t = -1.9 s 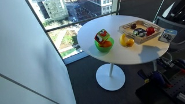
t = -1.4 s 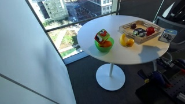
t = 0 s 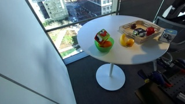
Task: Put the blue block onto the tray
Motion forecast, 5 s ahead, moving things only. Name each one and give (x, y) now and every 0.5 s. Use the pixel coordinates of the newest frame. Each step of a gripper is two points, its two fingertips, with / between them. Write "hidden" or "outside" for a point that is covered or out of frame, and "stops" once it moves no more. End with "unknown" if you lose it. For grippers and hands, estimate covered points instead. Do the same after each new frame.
black robot gripper: (169, 14)/(180, 16) (173, 11)/(183, 14) (175, 10)/(184, 13) (176, 9)/(184, 13) (177, 9)/(184, 13) (176, 9)/(184, 14) (175, 11)/(182, 16) (172, 16)/(178, 22) (169, 23)/(173, 29) (169, 26)/(172, 32) (169, 28)/(172, 34)

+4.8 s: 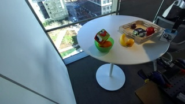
blue picture block: (168, 36) (168, 35) (168, 35) (168, 35) (168, 34) (170, 31) (171, 25) (168, 21) (162, 21) (158, 22) (156, 24)
black robot gripper: (169, 27)/(173, 33) (168, 29)/(171, 35) (167, 30)/(169, 37) (166, 32)/(168, 38) (167, 32)/(169, 37) (169, 28)/(171, 33) (170, 23)/(171, 27) (166, 19)/(168, 22) (160, 19)/(162, 22) (155, 19)/(159, 22) (153, 19)/(159, 21)

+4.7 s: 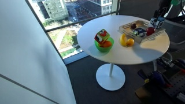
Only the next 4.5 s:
black robot gripper: (153, 19)/(159, 22) (152, 19)/(159, 21) (151, 19)/(160, 20) (152, 19)/(161, 19) (155, 18)/(165, 18) (158, 17)/(170, 18) (161, 17)/(173, 18) (164, 17)/(176, 18) (165, 14)/(177, 16) (166, 12)/(178, 13)

